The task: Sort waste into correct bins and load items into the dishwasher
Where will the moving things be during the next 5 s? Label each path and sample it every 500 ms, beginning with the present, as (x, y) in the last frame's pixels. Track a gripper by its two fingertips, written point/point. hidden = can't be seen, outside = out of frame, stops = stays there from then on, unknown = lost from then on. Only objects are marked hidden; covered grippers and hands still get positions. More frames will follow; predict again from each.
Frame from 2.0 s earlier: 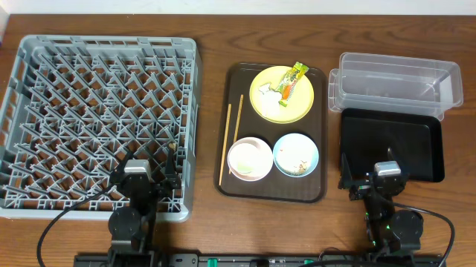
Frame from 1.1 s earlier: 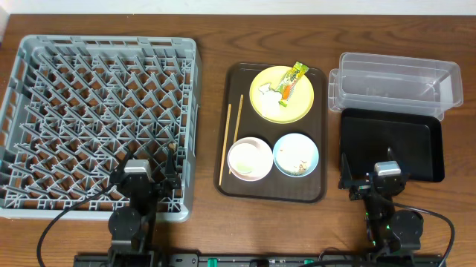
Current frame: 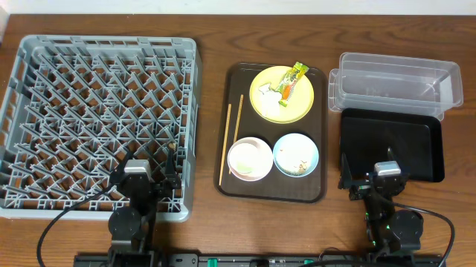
crumpled white napkin: (269, 97) (269, 97) (269, 97) (269, 97) (269, 97) (269, 97) (269, 97) hidden (269, 97) (316, 65) (348, 57)
robot's right gripper: (344, 154)/(386, 149) (344, 154)/(386, 149) (344, 153)/(386, 149) (352, 149)/(396, 146) (343, 114)/(386, 106) (321, 103)/(356, 93) (287, 79)/(319, 61) (259, 98)/(283, 88) (264, 105)/(275, 103) (280, 86)/(280, 86) (383, 73)/(383, 73)

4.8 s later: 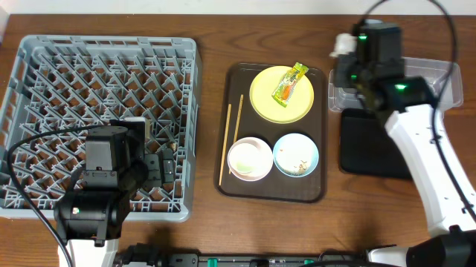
crumpled white napkin: (344, 45) (356, 75) (365, 99) (364, 99) hidden hidden (364, 99) stops
robot's right gripper: (349, 63)/(349, 63) (388, 81)/(400, 86) (381, 82)/(401, 91) (356, 66)/(378, 73) (293, 53)/(323, 53) (270, 74)/(302, 72) (274, 80)/(304, 90) (275, 81)/(299, 91) (279, 85)/(296, 92) (287, 97)/(287, 97) (322, 63)/(322, 63)

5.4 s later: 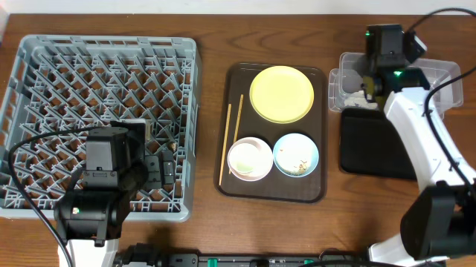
yellow-green snack wrapper: (370, 86) hidden hidden hidden hidden (390, 88) stops
light blue bowl: (296, 155) (296, 155) (296, 155) (296, 155) hidden hidden (298, 154) (301, 153) (302, 154) (305, 152) (311, 144)
robot's right gripper: (383, 69)/(383, 69) (389, 70)/(401, 88) (369, 61)/(395, 79) (297, 116)/(323, 111) (278, 170)/(296, 160) (276, 176)/(286, 169) (286, 172)/(290, 170) (286, 172)/(293, 168) (289, 173)/(293, 171) (291, 168)/(291, 168) (294, 156)/(294, 156)

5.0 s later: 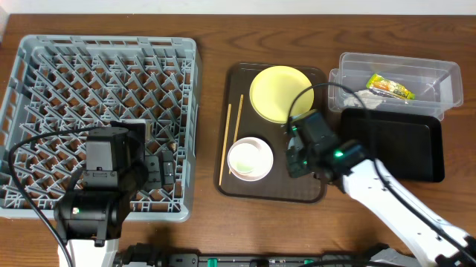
light blue bowl: (311, 144) (344, 145) (372, 146) (377, 139) (381, 132) (392, 130) (404, 130) (416, 130) (410, 129) (374, 120) (337, 106)
robot's right gripper: (294, 156)/(294, 156) (327, 143)/(327, 143) (362, 141)/(362, 141) (363, 135)/(363, 135) (378, 128)/(378, 128) (389, 125)/(389, 125) (403, 125)/(403, 125) (424, 127)/(424, 127) (424, 127)/(424, 127) (376, 115)/(376, 115) (322, 114)/(322, 114)

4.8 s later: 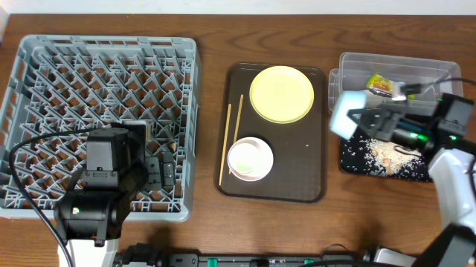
light blue bowl: (348, 114) (320, 94) (314, 87) (324, 104) (364, 118) (371, 124) (369, 128) stops
robot's right gripper: (344, 113)/(344, 113) (302, 103)/(302, 103) (296, 96)/(296, 96) (303, 116)/(303, 116) (362, 115)/(362, 115) (373, 115)/(373, 116) (373, 112)/(374, 116) (356, 122)/(360, 128) (357, 128)/(363, 129) (365, 129)/(371, 130) (360, 135)/(360, 135)

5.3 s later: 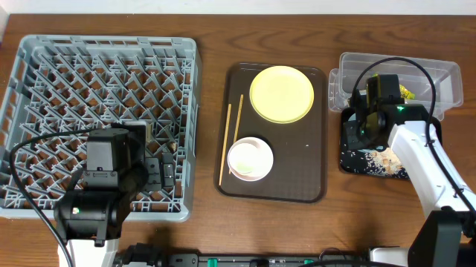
light blue bowl: (367, 131) hidden hidden hidden hidden (370, 133) (373, 138) (377, 141) (380, 139) (357, 125) (328, 109)
robot's right gripper: (356, 139)/(356, 139) (359, 140)/(359, 140) (353, 141)/(361, 140) (350, 146)/(359, 145) (352, 146)/(358, 144) (352, 143)/(358, 142) (355, 144)/(355, 144) (357, 145)/(357, 145) (362, 135)/(362, 135) (350, 132)/(350, 132) (316, 112)/(316, 112)

